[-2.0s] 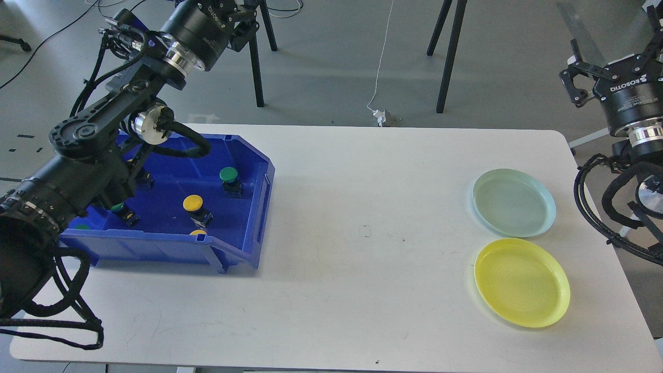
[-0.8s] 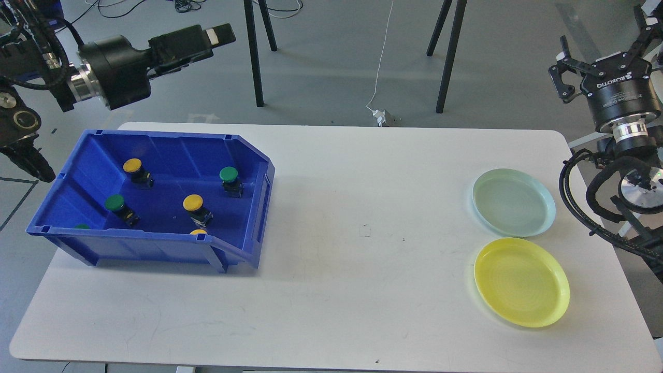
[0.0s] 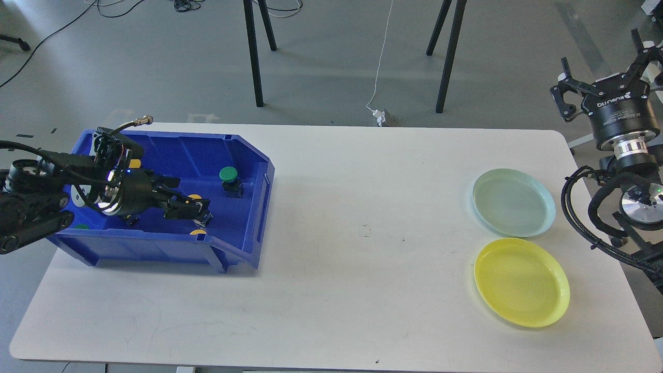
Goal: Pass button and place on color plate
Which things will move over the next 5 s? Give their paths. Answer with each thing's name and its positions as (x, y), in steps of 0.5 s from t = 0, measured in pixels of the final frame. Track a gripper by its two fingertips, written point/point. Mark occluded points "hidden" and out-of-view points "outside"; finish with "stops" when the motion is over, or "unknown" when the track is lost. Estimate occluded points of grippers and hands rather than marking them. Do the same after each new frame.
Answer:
yellow push button: (197, 210) (197, 210) (197, 210) (198, 209) (221, 141) (341, 117) (360, 113) (358, 112) (355, 112) (381, 120) (500, 184)
robot's left gripper: (200, 203)/(171, 184) (200, 208)/(172, 191) (197, 209)/(179, 198) (188, 204)/(188, 204) (209, 125)/(208, 126) (339, 105)/(339, 107) (345, 113)/(344, 115) (343, 111)/(342, 113) (341, 109)/(340, 114) (331, 90)/(328, 122) (214, 120)/(193, 126)
robot's right gripper: (632, 33)/(568, 58) (636, 39)/(572, 63) (636, 44)/(572, 68) (641, 46)/(577, 71) outside/(598, 67) (508, 69)/(470, 111) (413, 89)/(387, 134) (372, 91)/(357, 124) (363, 108)/(362, 112) (379, 110)/(379, 110) (517, 188)/(517, 188)

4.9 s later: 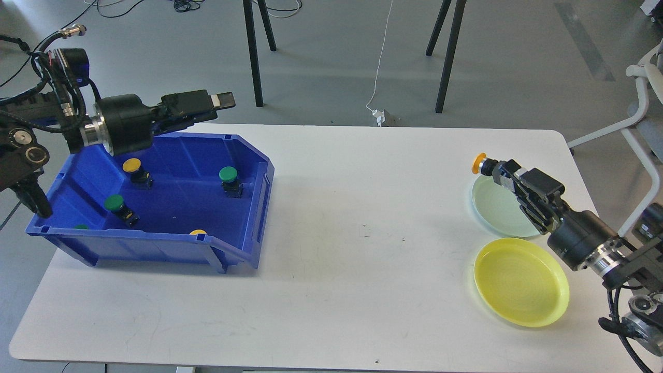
yellow push button: (495, 170) (525, 262) (513, 289) (508, 292) stops
green push button: (121, 210) (121, 210) (121, 210) (121, 210) (122, 210) (125, 214) (146, 183) (226, 98) (317, 98) stops
robot's left gripper: (229, 101)/(214, 115) (135, 173)/(104, 165) (133, 198)/(102, 191) (130, 201)/(98, 194) (130, 204)/(99, 199) (127, 213)/(108, 209) (127, 198)/(126, 198) (215, 79)/(215, 80) (308, 95)/(308, 96) stops
robot's right gripper: (502, 167)/(502, 168) (537, 269)/(539, 272) (540, 271)/(555, 291) (553, 247)/(565, 270) (568, 219)/(571, 248) (568, 218)/(571, 246) (570, 217)/(572, 246) (587, 133)/(576, 164) (468, 73)/(444, 113) (401, 64)/(371, 112) (379, 82)/(349, 129)

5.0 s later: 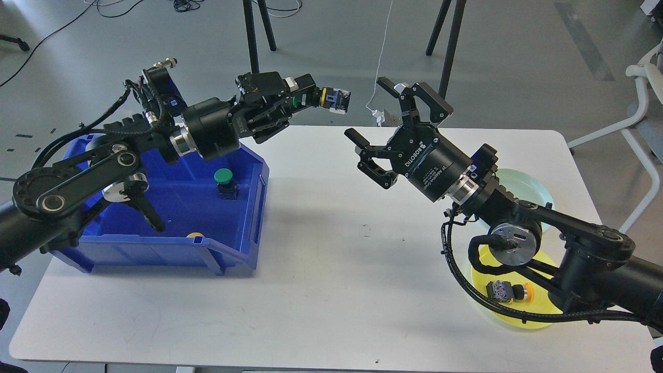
green push button: (321, 99) (322, 99) (322, 101) (320, 105) (318, 108) (318, 108) (322, 108) (406, 109) (546, 158) (544, 183) (538, 191)
robot's left gripper: (310, 96)/(310, 98) (311, 96)/(311, 99) (311, 98)/(311, 100) (311, 98)/(310, 101) (311, 97)/(310, 102) (307, 85)/(305, 108) stops
robot's right gripper: (379, 82)/(349, 129) (360, 76)/(334, 118) (342, 79)/(320, 118) (326, 93)/(313, 117) (320, 102)/(318, 107) (321, 103)/(320, 104) (324, 104)/(324, 105) (418, 105)/(418, 106) (552, 157)/(551, 157) (570, 199)/(570, 199) (549, 183)/(540, 202)

